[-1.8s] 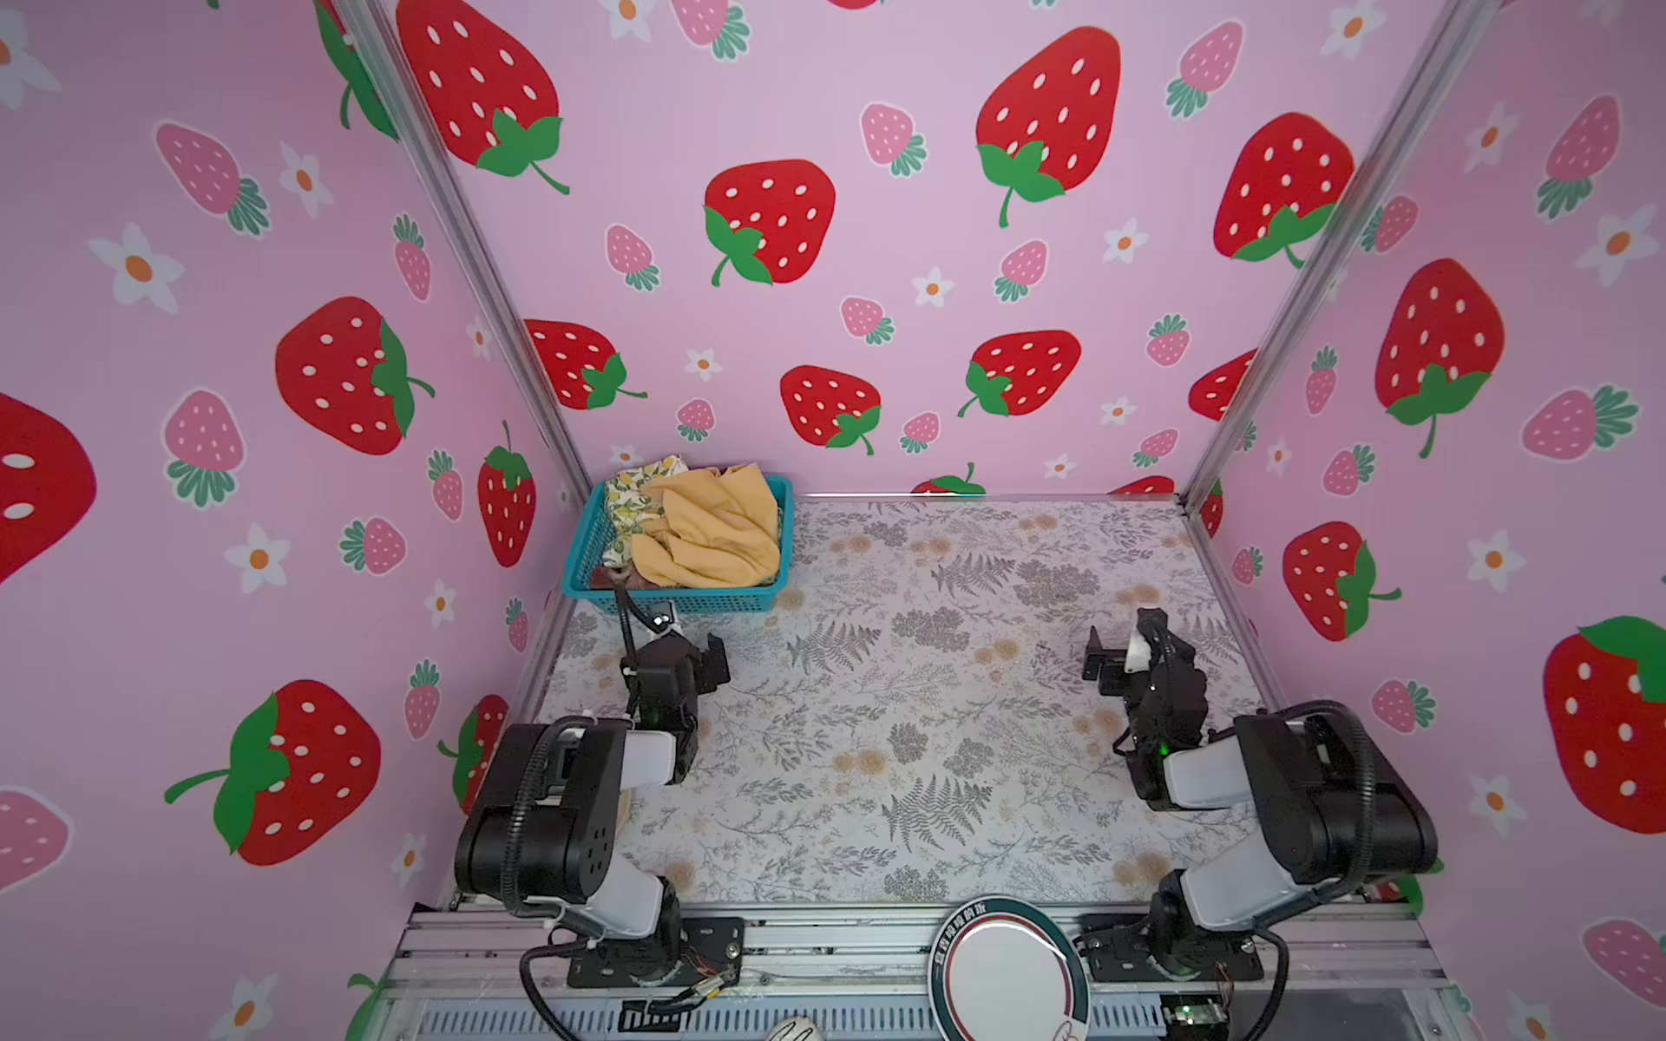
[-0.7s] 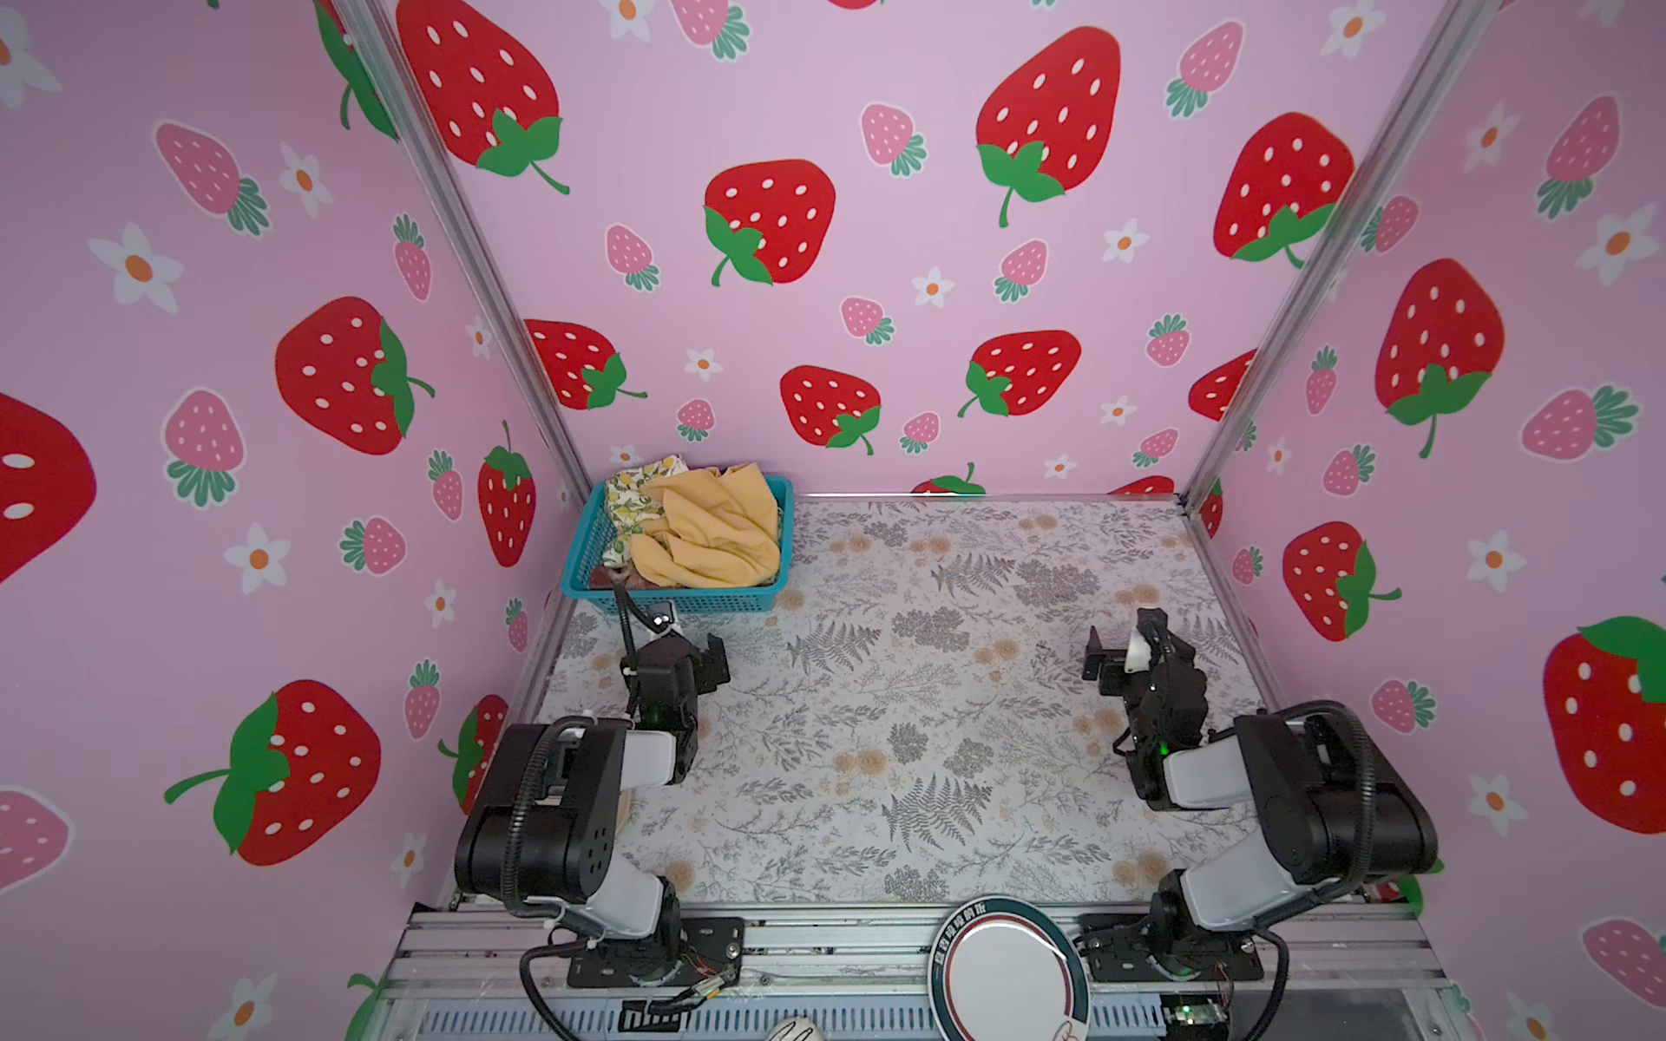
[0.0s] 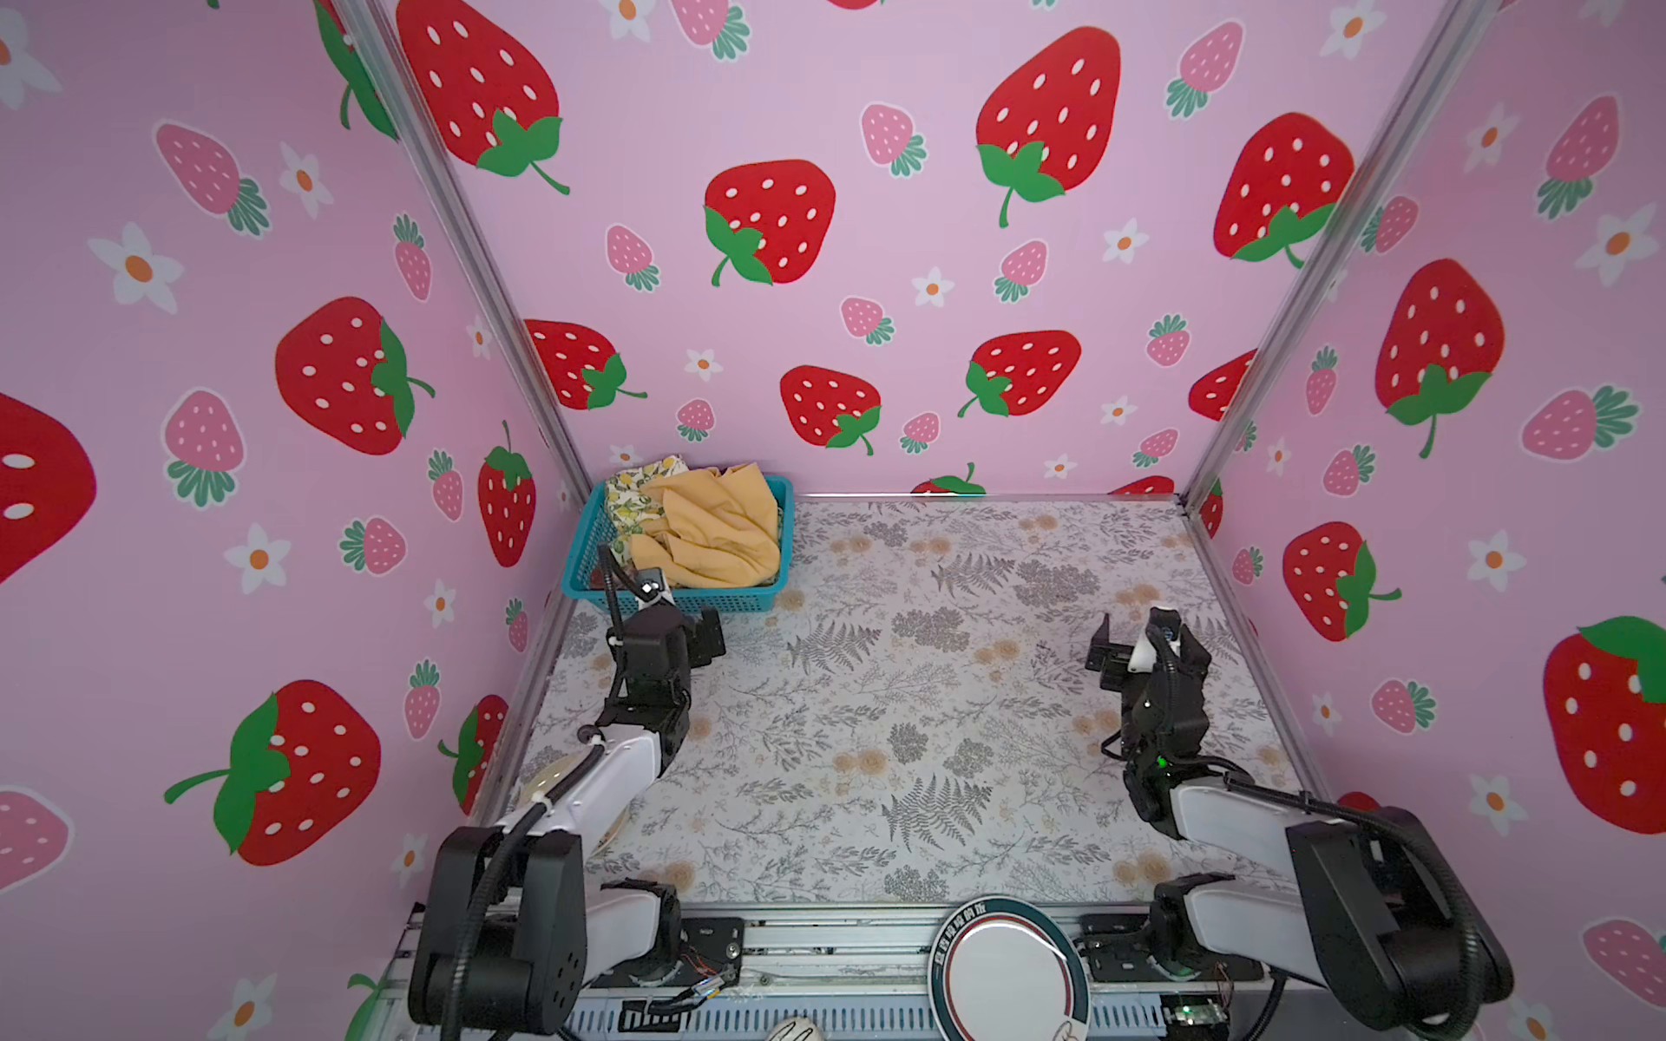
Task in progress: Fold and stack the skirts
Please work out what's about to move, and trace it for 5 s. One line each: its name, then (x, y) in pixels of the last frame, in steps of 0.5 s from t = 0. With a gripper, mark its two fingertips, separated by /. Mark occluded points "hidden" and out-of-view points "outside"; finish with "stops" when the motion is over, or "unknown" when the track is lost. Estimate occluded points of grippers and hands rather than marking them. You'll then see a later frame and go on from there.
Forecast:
yellow skirt: (708, 528) (708, 528) (708, 528) (708, 528) (719, 530) (767, 537) (861, 640) (952, 721) (1013, 742) stops
robot's left gripper: (637, 618)/(701, 603) (646, 527)/(706, 505) (681, 553)/(729, 532) (706, 559)/(710, 557) (726, 536)/(727, 535) (793, 507)/(794, 507) (928, 572)/(929, 572) (1066, 730)/(1067, 731) (1051, 683)/(1115, 708) (937, 708)/(997, 724) (908, 749)/(966, 763)
robot's right gripper: (1112, 615)/(1181, 629) (1077, 567)/(1144, 572) (1059, 571)/(1123, 576) (1054, 573)/(1117, 579) (1052, 571)/(1114, 576) (1053, 560)/(1116, 565) (1076, 550)/(1141, 563) (1138, 568)/(1201, 599) (1120, 594)/(1177, 622) (1059, 622)/(1116, 638) (1039, 659)/(1078, 665)

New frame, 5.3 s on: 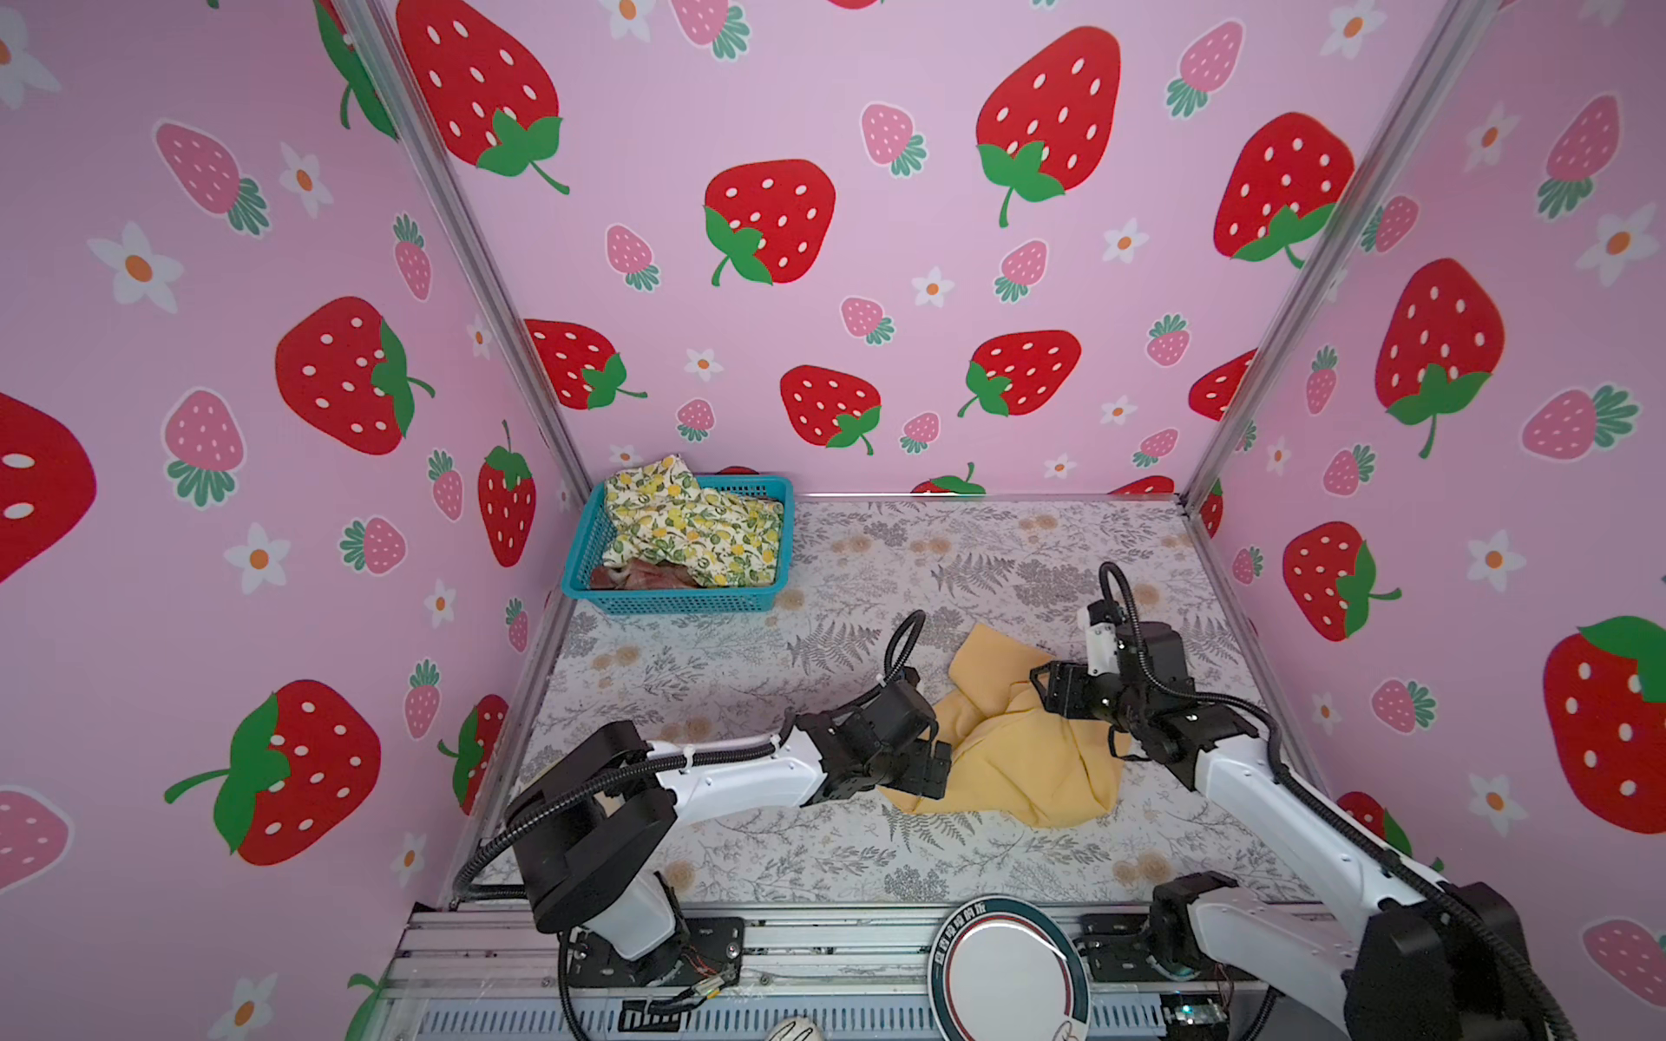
yellow skirt: (1013, 742) (1013, 742) (1013, 740) (1014, 735) (1018, 726) (1005, 689) (984, 657) (962, 626) (954, 647) (948, 668) (937, 674)
robot's left gripper: (897, 745)/(955, 758) (865, 746)/(924, 750) (861, 750)/(909, 750) (879, 756)/(896, 755) (890, 746)/(892, 746) (868, 572)/(869, 571) (865, 444)/(866, 443) (820, 602)/(821, 602) (800, 678)/(801, 677) (782, 707)/(783, 706) (765, 686)/(778, 678)
robot's right gripper: (1031, 672)/(1068, 677) (1037, 685)/(1072, 691) (1052, 688)/(1055, 688) (1062, 678)/(1064, 678) (1059, 656)/(1061, 657) (1053, 557)/(1055, 557) (1089, 413)/(1091, 414) (1066, 614)/(1068, 615) (1037, 703)/(1042, 704) (1027, 680)/(1076, 691) (986, 699)/(1043, 690)

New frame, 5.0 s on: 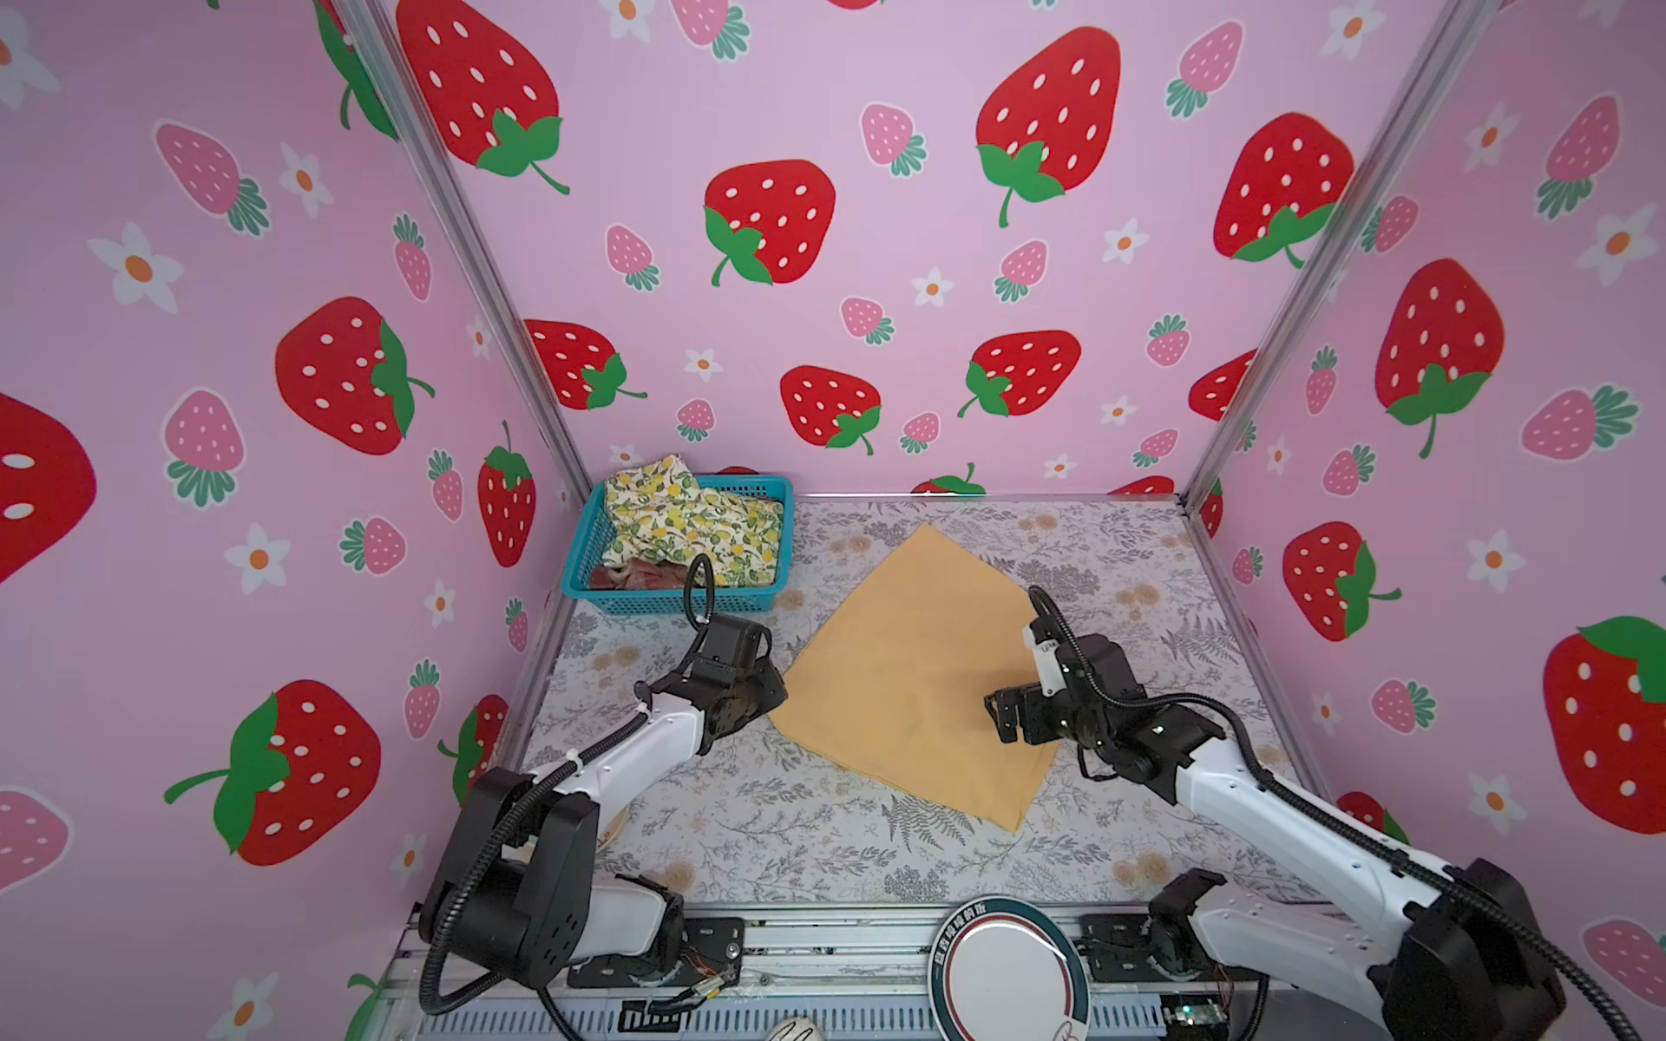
yellow skirt: (937, 674) (937, 674) (937, 674) (932, 670) (922, 664) (919, 664) (918, 664) (917, 664) (913, 667) (891, 680) (884, 681)
robot's left gripper: (765, 686)/(778, 678) (752, 728)/(773, 713) (765, 714)/(778, 705) (765, 701)/(766, 700) (753, 643)/(754, 643) (755, 646)/(756, 645) (751, 643)/(752, 642) (749, 638)/(750, 638) (750, 633)/(750, 632) (730, 638)/(731, 637) (751, 598)/(752, 597)
robot's right gripper: (986, 699)/(1043, 690) (953, 725)/(1008, 704) (945, 738)/(999, 713) (928, 765)/(979, 733) (905, 808)/(944, 771) (907, 822)/(933, 795) (913, 822)/(935, 802) (922, 822)/(936, 809) (928, 820)/(929, 819) (901, 834)/(902, 833) (944, 761)/(944, 761)

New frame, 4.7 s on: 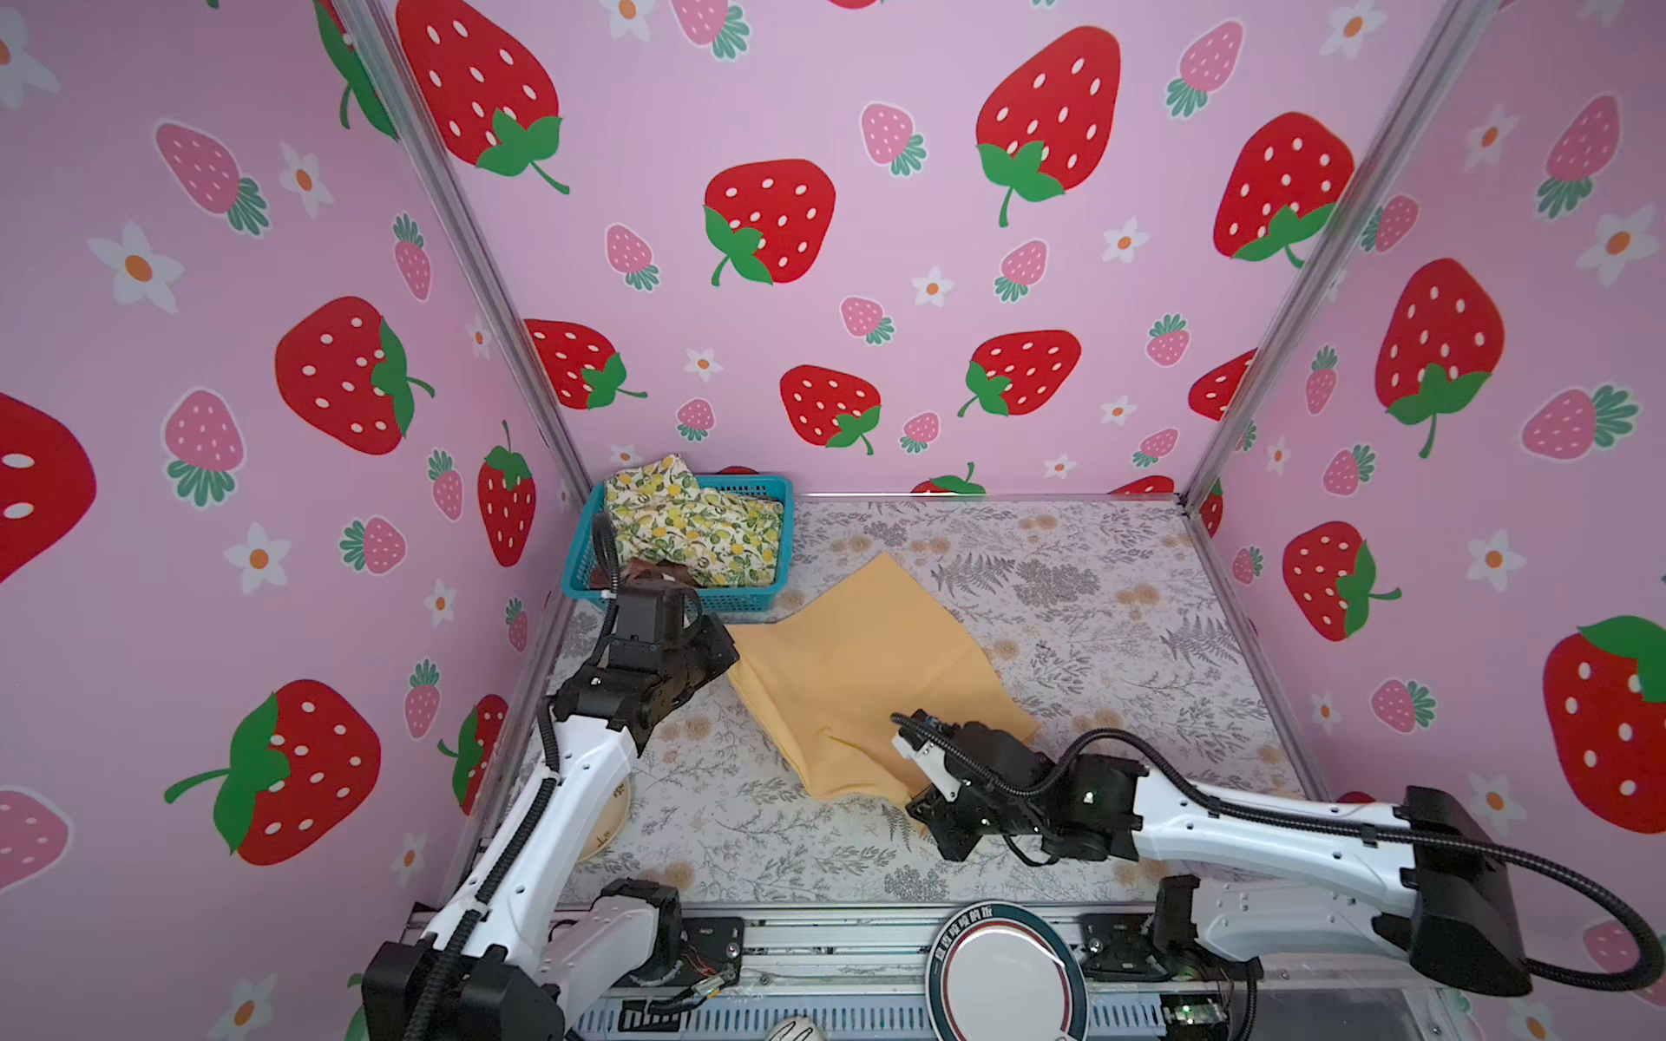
yellow skirt: (877, 687) (888, 677) (893, 666) (901, 660) (907, 658) (911, 658) (914, 658) (914, 658) (914, 658) (915, 657) (923, 673)
robot's left gripper: (726, 638)/(727, 638) (784, 569)/(785, 569) (831, 541)/(833, 541) (864, 539)/(865, 538) (867, 549)/(868, 549) (868, 557)/(879, 550) (856, 555)/(885, 538) (834, 606)/(879, 581) (830, 617)/(876, 593) (825, 637)/(872, 613) (840, 693)/(889, 667)
robot's right gripper: (909, 808)/(910, 808) (957, 747)/(958, 747) (982, 731)/(983, 730) (999, 713)/(1000, 713) (1008, 707)/(1008, 707) (1016, 704)/(1018, 704) (1029, 690)/(1052, 693) (973, 687)/(1029, 688) (973, 707)/(1027, 712) (988, 689)/(1042, 697) (995, 649)/(1049, 655)

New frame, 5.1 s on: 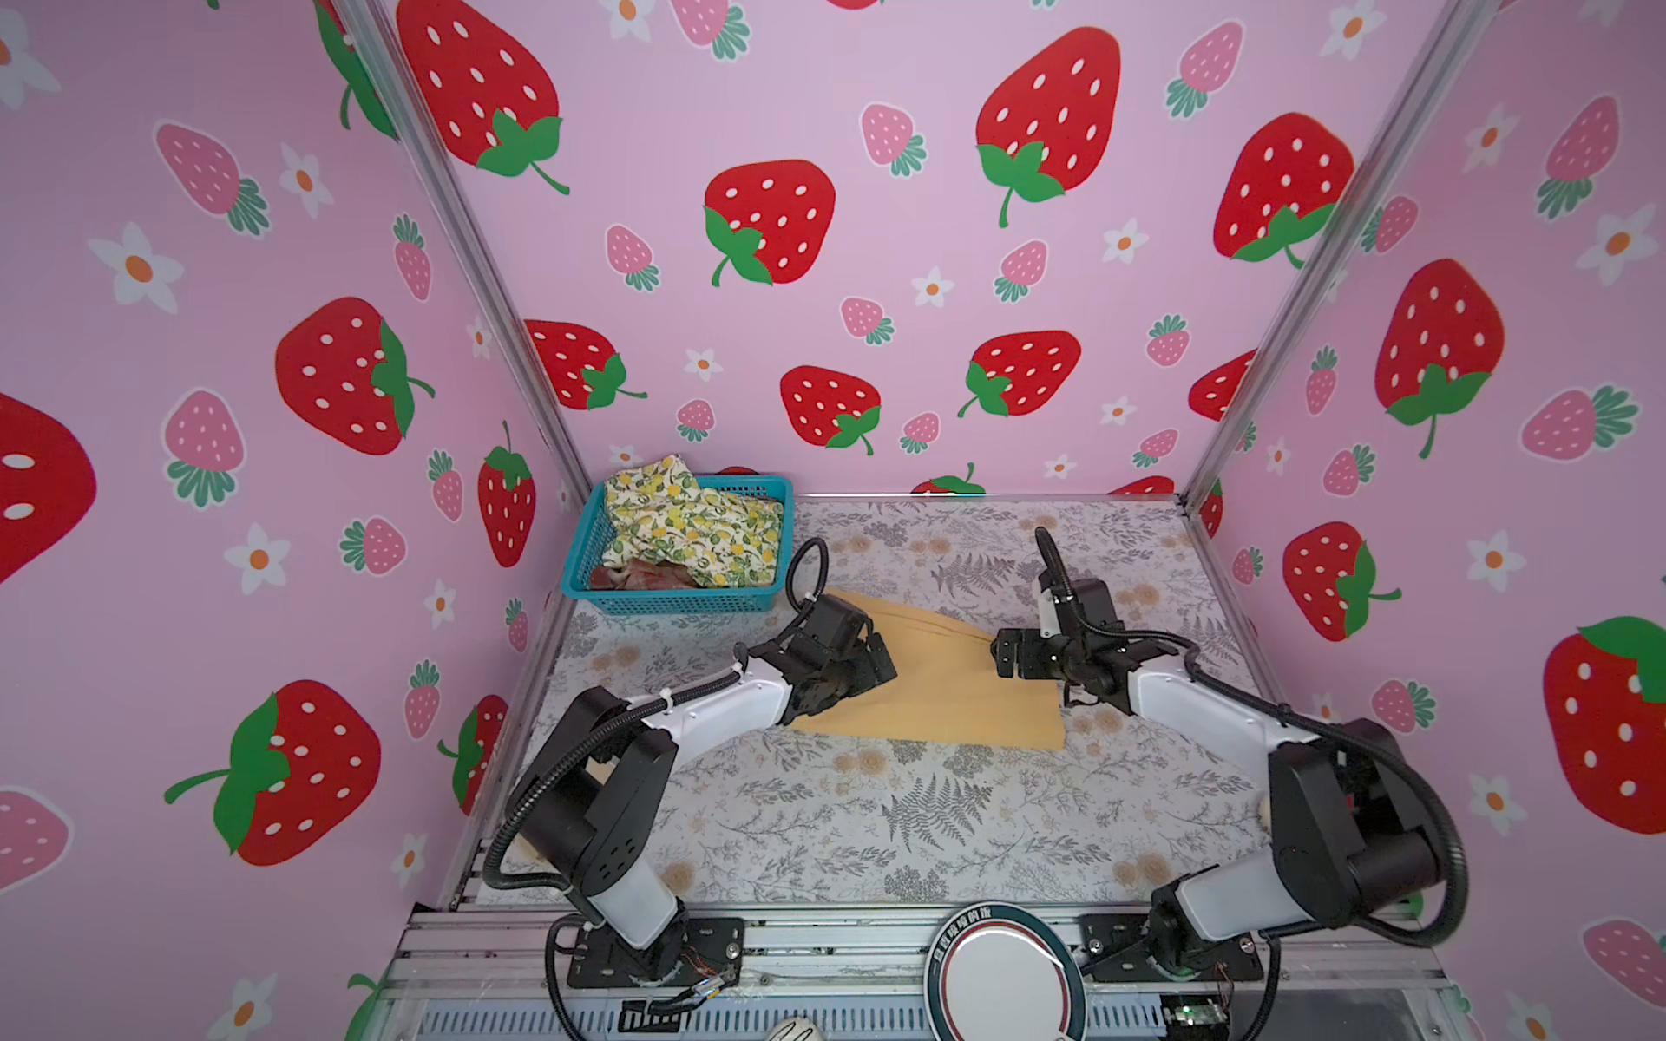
yellow skirt: (924, 677) (909, 677) (914, 679) (924, 683) (928, 681) (931, 677) (932, 674) (932, 674) (932, 674) (945, 665) (956, 657)
robot's left gripper: (842, 677)/(892, 651) (855, 615)/(903, 593) (845, 620)/(891, 597) (843, 668)/(892, 645) (841, 687)/(889, 662) (845, 668)/(895, 644) (869, 674)/(919, 653) (870, 679)/(920, 658) (874, 676)/(924, 656) (933, 659)/(984, 643) (983, 687)/(1031, 671)
robot's right gripper: (992, 643)/(1046, 648) (982, 721)/(1035, 725) (992, 725)/(1046, 731) (988, 675)/(1043, 679) (972, 645)/(1024, 648) (996, 647)/(1051, 652) (1029, 673)/(1074, 684) (1020, 665)/(1048, 673) (1032, 672)/(1033, 673) (1054, 644)/(1056, 644) (1057, 639)/(1059, 639)

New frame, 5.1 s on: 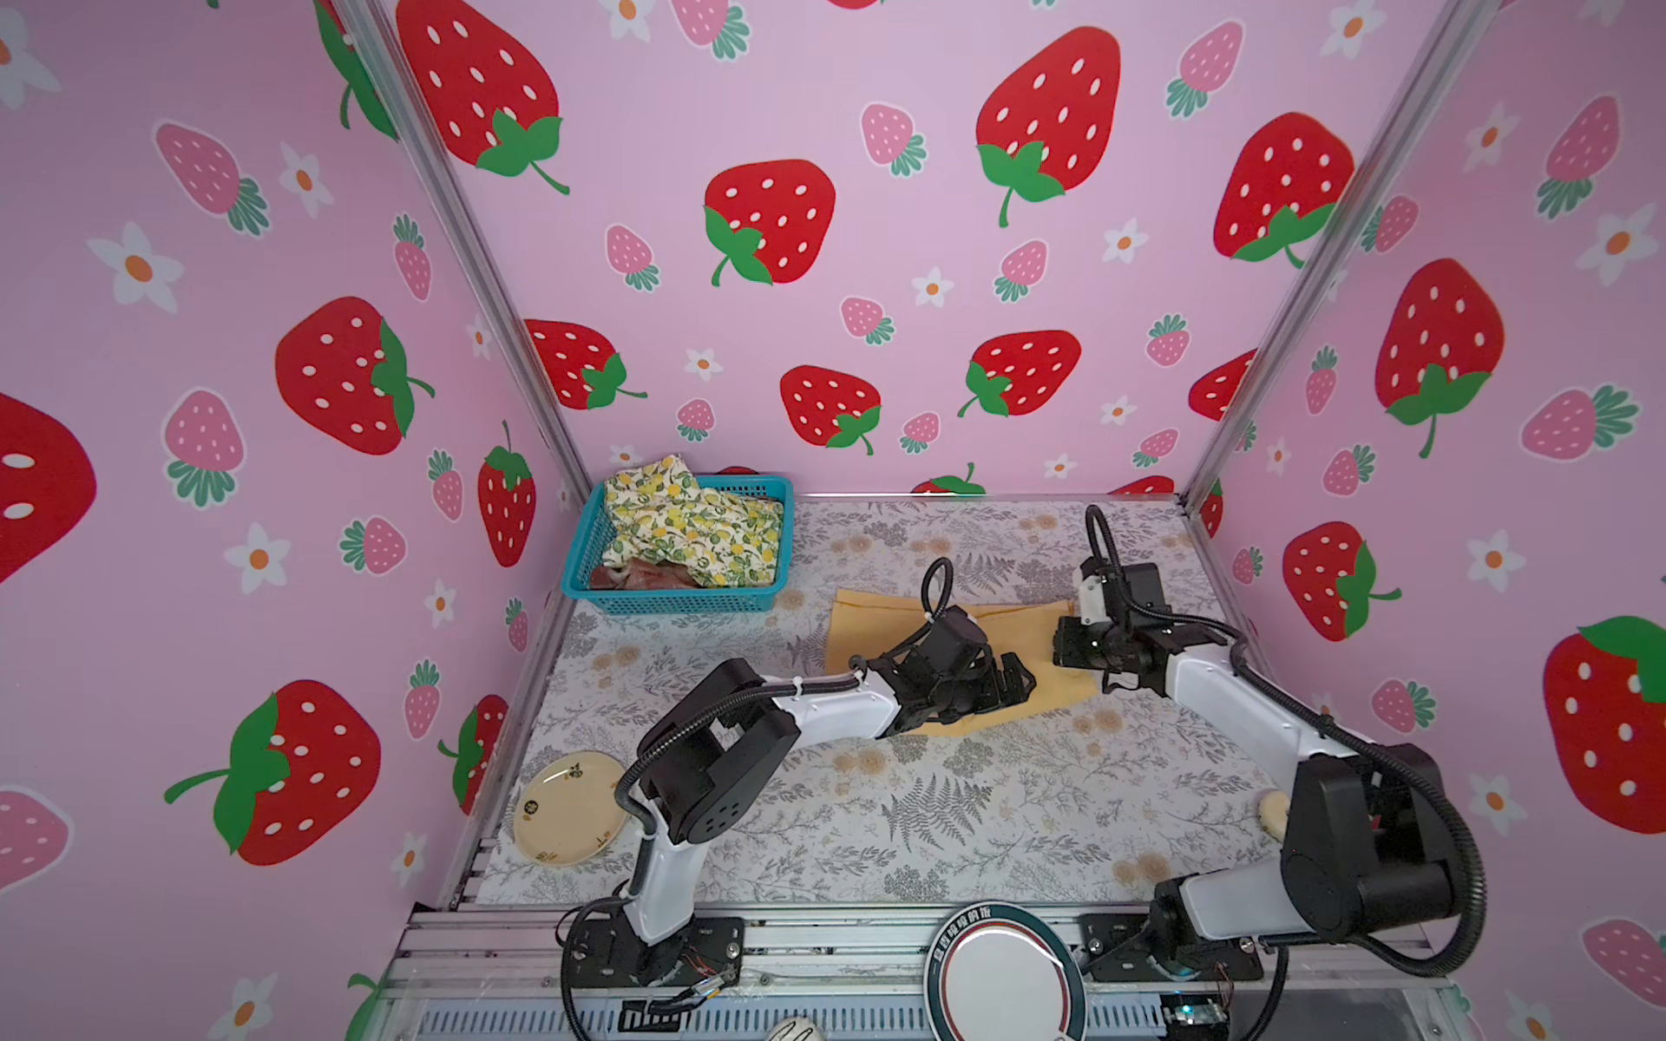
yellow skirt: (958, 656) (967, 647) (969, 645) (970, 645) (968, 645) (953, 645) (931, 643) (919, 645) stops
robot's left gripper: (988, 691)/(1037, 675) (997, 699)/(1045, 683) (1005, 695)/(1055, 681) (939, 632)/(990, 618) (881, 664)/(933, 649) (877, 671)/(929, 657) (881, 667)/(931, 654) (882, 667)/(932, 653) (877, 675)/(927, 662) (875, 670)/(926, 657) (868, 656)/(921, 642)
robot's right gripper: (1057, 637)/(1059, 638) (1058, 616)/(1060, 616) (1049, 618)/(1051, 618) (1054, 611)/(1055, 612) (1052, 607)/(1054, 607) (1021, 602)/(1022, 603) (965, 598)/(966, 599) (926, 610)/(928, 611) (911, 623)/(915, 625) (892, 612)/(908, 626) (875, 563)/(903, 590)

